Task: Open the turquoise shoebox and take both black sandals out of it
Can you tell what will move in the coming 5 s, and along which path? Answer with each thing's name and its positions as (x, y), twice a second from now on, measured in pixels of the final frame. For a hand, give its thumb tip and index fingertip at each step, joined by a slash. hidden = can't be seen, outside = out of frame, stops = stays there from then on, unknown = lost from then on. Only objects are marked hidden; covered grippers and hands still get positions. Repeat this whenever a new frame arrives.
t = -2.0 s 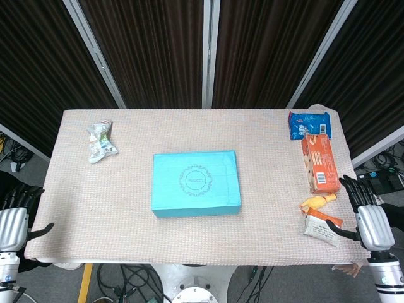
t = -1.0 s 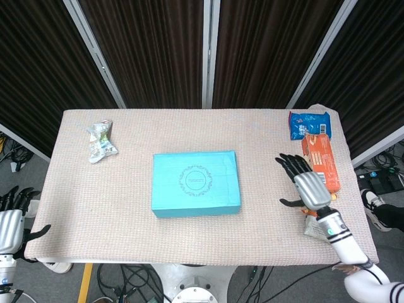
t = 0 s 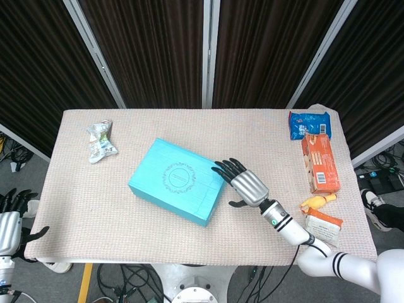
turquoise shoebox: (178, 182) (177, 182) (174, 180) (177, 175) (185, 157) (187, 155) (186, 161) (186, 161) (187, 161) (190, 162) (190, 162)
black sandal: hidden hidden hidden (177, 191) (182, 191) (182, 191) (182, 191) (182, 191) (181, 190) (195, 177) (237, 155)
right robot hand: (229, 203)/(211, 168) (226, 193)/(210, 163) (220, 186)/(206, 169) (226, 175)/(219, 157) (227, 146)/(239, 133) (226, 148)/(238, 123) (214, 173)/(212, 133) (194, 197)/(172, 164) (187, 196)/(168, 168) (200, 181)/(190, 162) (246, 162)/(238, 138)

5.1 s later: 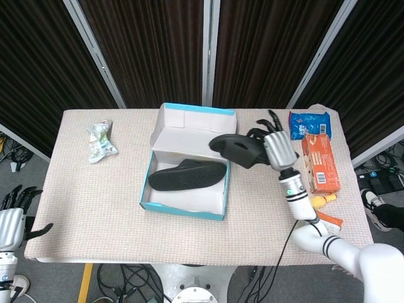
turquoise shoebox: (190, 162) (190, 162) (190, 162) (190, 162) (190, 162) (190, 162) (190, 162) (193, 162) (196, 163) stops
black sandal: (246, 151) (265, 159) (282, 174) stops
black sandal: (187, 175) (187, 175) (187, 175) (187, 175) (187, 175) (187, 175) (188, 176) (192, 181) (196, 181) (193, 170) (164, 159)
left robot hand: (53, 224)/(43, 191) (54, 222)/(45, 188) (57, 214)/(51, 180) (90, 188)/(91, 153) (131, 173)/(138, 146) (165, 172)/(177, 155) (164, 191)/(174, 163) (170, 197)/(184, 170) (173, 196)/(184, 174) (170, 188)/(177, 169) (140, 184)/(147, 163)
right robot hand: (255, 158)/(248, 134) (282, 165)/(270, 136) (297, 170)/(289, 131) (303, 169)/(305, 127) (305, 167)/(315, 121) (311, 169)/(321, 124) (311, 170)/(322, 125) (312, 168)/(324, 123) stops

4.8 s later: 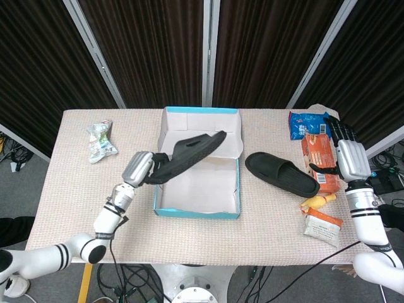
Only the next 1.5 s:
black sandal: (186, 157) (131, 162) (118, 172) (134, 182)
left robot hand: (159, 181)/(167, 160) (111, 187)/(115, 168) (98, 197)/(102, 168) (106, 196)/(96, 157)
right robot hand: (309, 164)/(324, 118) (311, 170)/(324, 123) (316, 177)/(328, 131) (324, 191)/(336, 148)

